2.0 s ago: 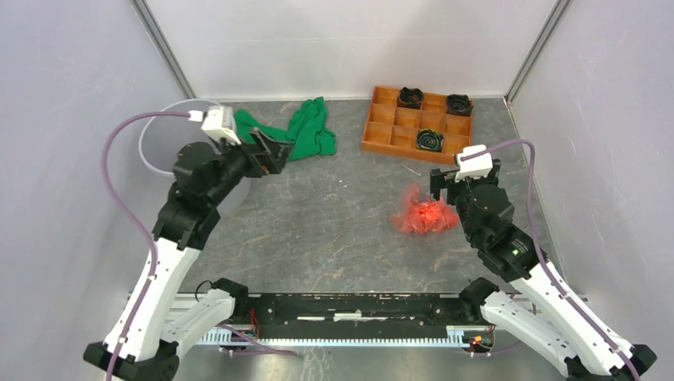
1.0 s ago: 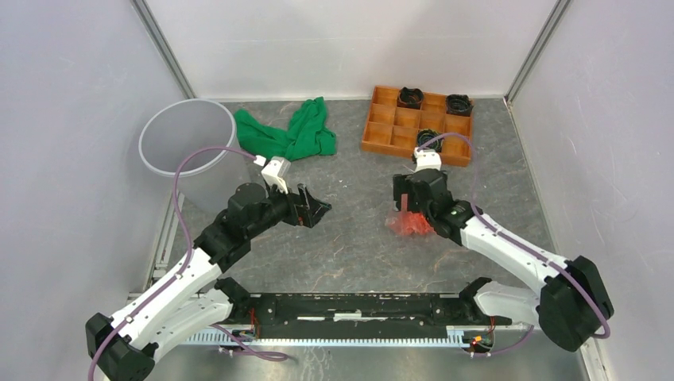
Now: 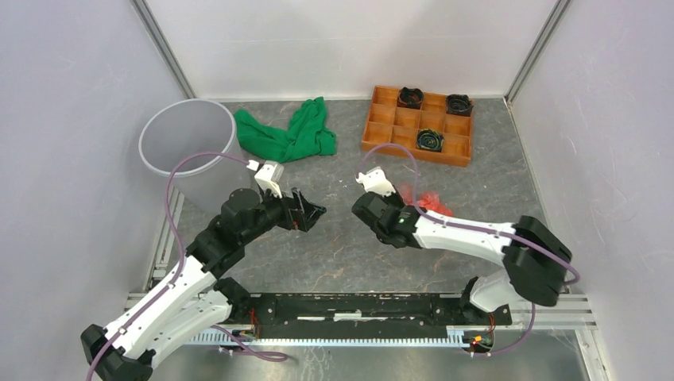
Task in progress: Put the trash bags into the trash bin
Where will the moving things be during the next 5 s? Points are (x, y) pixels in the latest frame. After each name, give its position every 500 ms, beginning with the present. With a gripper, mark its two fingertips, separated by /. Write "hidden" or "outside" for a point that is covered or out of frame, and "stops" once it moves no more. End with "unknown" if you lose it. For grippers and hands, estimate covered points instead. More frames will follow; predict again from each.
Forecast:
red translucent trash bag: (423, 206) (339, 197) (350, 231) (350, 227) (362, 222) (354, 234) (358, 237) (352, 228) (333, 209) (330, 215) (331, 218)
robot's left gripper: (301, 202)/(324, 208) (286, 194)/(308, 198) (309, 209)/(329, 211) (330, 204)/(351, 208) (334, 199)/(350, 207) (336, 211)/(343, 217) (339, 221)/(343, 225) (341, 215)/(341, 215) (315, 188)/(315, 188) (322, 192)/(322, 192) (324, 196)/(324, 196)
robot's right gripper: (400, 202)/(400, 202) (365, 189)/(365, 189) (380, 221)/(380, 221) (369, 213)/(369, 213) (356, 208)/(356, 208) (354, 216)/(354, 216) (353, 217)/(353, 217) (355, 213)/(355, 213) (356, 191)/(377, 176) (360, 215)/(384, 212) (351, 231)/(374, 229)

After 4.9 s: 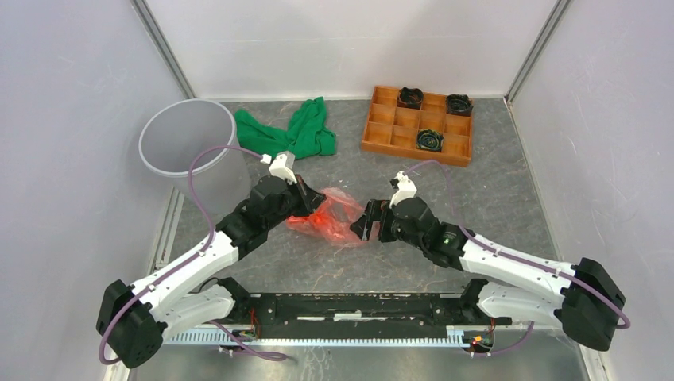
red translucent trash bag: (330, 218) (337, 219) (336, 219) (340, 198) (342, 183) (340, 176) (333, 167) (329, 168) (340, 156) (344, 190) (350, 199)
robot's left gripper: (324, 196)/(324, 196) (322, 202)/(322, 202) (322, 205)/(322, 205) (321, 203)/(321, 203) (298, 102)/(298, 102) (315, 189)/(315, 189) (309, 182)/(309, 182) (294, 145)/(294, 145) (288, 189)/(288, 189) (313, 157)/(313, 157) (331, 161)/(331, 161)
robot's right gripper: (352, 226)/(376, 224) (375, 234)/(375, 234) (364, 221)/(378, 215) (370, 214)/(370, 214) (406, 113)/(406, 113) (367, 186)/(367, 186) (367, 178)/(367, 178) (389, 144)/(389, 144) (380, 195)/(380, 195) (383, 166)/(397, 158) (386, 185)/(415, 163)

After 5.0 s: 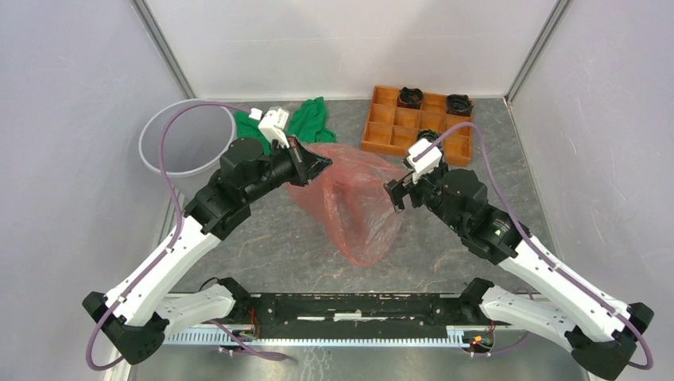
red translucent trash bag: (351, 200) (351, 200) (351, 202) (365, 195) (382, 200) (387, 202) (388, 201) (393, 200) (404, 213) (412, 216) (418, 217)
grey trash bin: (195, 157) (195, 157) (195, 157) (195, 157) (195, 157) (196, 161) (216, 164) (270, 174) (279, 176) stops
robot's left gripper: (331, 161)/(331, 161) (326, 165)/(326, 165) (312, 170)/(315, 171) (237, 142)/(273, 137) (222, 126)/(250, 120) (234, 135)/(244, 134) (265, 146)/(266, 146) (314, 174)/(316, 175) (310, 170)/(329, 179) (356, 217)/(375, 241) (394, 273)/(419, 294)
robot's right gripper: (385, 184)/(413, 162) (359, 175)/(382, 148) (352, 154)/(352, 154) (416, 158)/(416, 158) (422, 170)/(424, 170) (422, 171)/(423, 170) (419, 167)/(420, 167) (434, 153)/(434, 153) (441, 152)/(441, 152) (442, 150)/(442, 150) (444, 147)/(444, 147)

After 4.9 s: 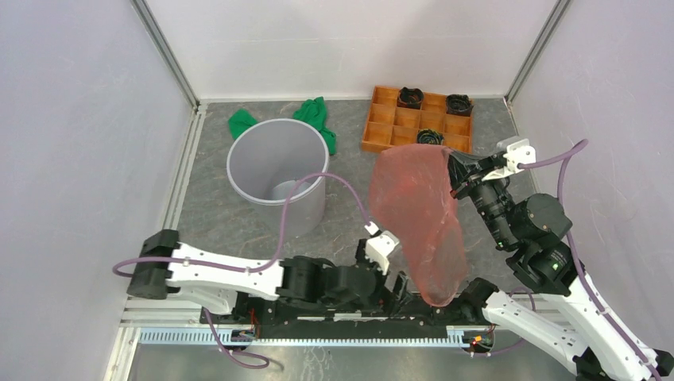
red translucent trash bag: (418, 217) (421, 215) (429, 212) (422, 214) (392, 224) (400, 223) (414, 215) (419, 202) (411, 195) (407, 194) (405, 203)
robot's left gripper: (387, 271)/(411, 293) (425, 271)/(440, 278) (419, 241)/(419, 241) (394, 172)/(394, 172) (398, 173)/(398, 173) (406, 177)/(406, 177) (416, 172)/(416, 172) (415, 168)/(415, 168) (393, 185)/(393, 185) (377, 205)/(377, 205) (373, 211)/(373, 211)
robot's right gripper: (443, 147)/(443, 147) (445, 149)/(445, 149) (458, 152)/(458, 152) (399, 161)/(401, 158) (406, 154)/(410, 150) (406, 171)/(413, 165) (403, 188)/(427, 168) (421, 185)/(455, 165) (424, 185)/(458, 167) (397, 209)/(418, 175) (383, 219)/(393, 179)

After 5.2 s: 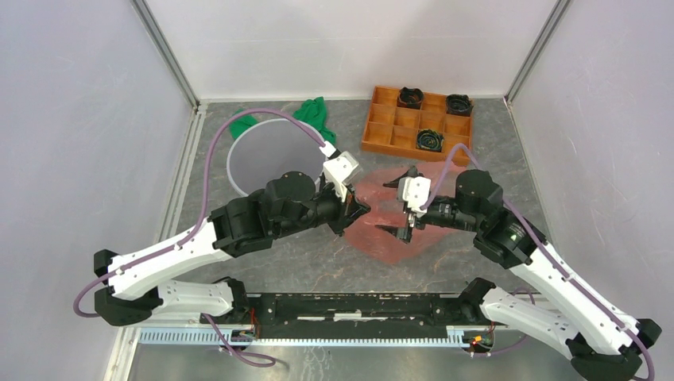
red translucent trash bag: (404, 212) (387, 220) (404, 207) (447, 184) (459, 173) (448, 163) (450, 148) (403, 129) (352, 127) (348, 141) (356, 159)
grey trash bin: (279, 176) (279, 176) (279, 176) (279, 176) (284, 176) (305, 175) (332, 185) stops
robot's left gripper: (370, 207)/(370, 207) (373, 188)/(373, 188) (367, 167)/(388, 180) (305, 157)/(338, 164) (320, 165)/(343, 170) (349, 179)/(354, 180) (361, 193)/(381, 207) (306, 179)/(329, 196) (283, 182)/(308, 195) (319, 174)/(343, 181) (313, 182)/(342, 192)
robot's right gripper: (376, 224)/(383, 186) (385, 212)/(400, 186) (418, 182)/(418, 182) (458, 169)/(458, 169) (465, 163)/(465, 163) (474, 148)/(474, 148) (469, 116)/(469, 116) (414, 88)/(414, 88) (376, 92)/(376, 92) (385, 121)/(385, 121) (362, 141)/(362, 141)

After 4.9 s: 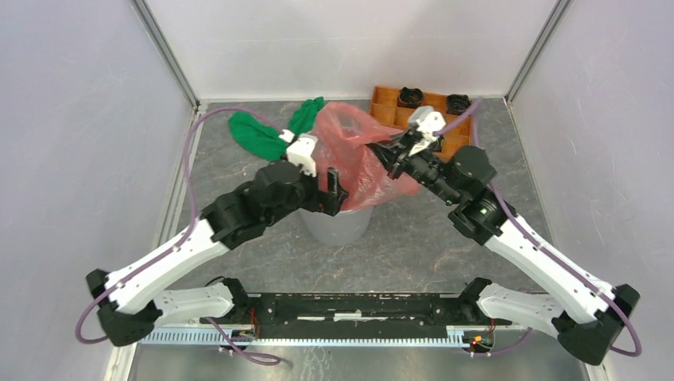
red translucent trash bag: (358, 158) (344, 169) (345, 172) (344, 174) (340, 174) (339, 170) (333, 175) (328, 177) (334, 185) (339, 190) (340, 190)
robot's left gripper: (317, 182)/(346, 192) (288, 169)/(318, 174) (305, 175)/(332, 181) (292, 178)/(313, 178) (310, 165)/(312, 164) (298, 161)/(298, 161) (301, 173)/(301, 173) (298, 169)/(298, 169) (292, 174)/(292, 174) (294, 187)/(294, 187) (294, 191)/(294, 191)
robot's right gripper: (366, 138)/(366, 138) (338, 157)/(338, 157) (338, 162)/(338, 162) (334, 163)/(334, 163) (329, 170)/(336, 160) (360, 178)/(384, 146) (344, 188)/(356, 171) (338, 189)/(338, 189) (353, 216)/(364, 185) (353, 178)/(373, 139) (323, 190)/(332, 155)

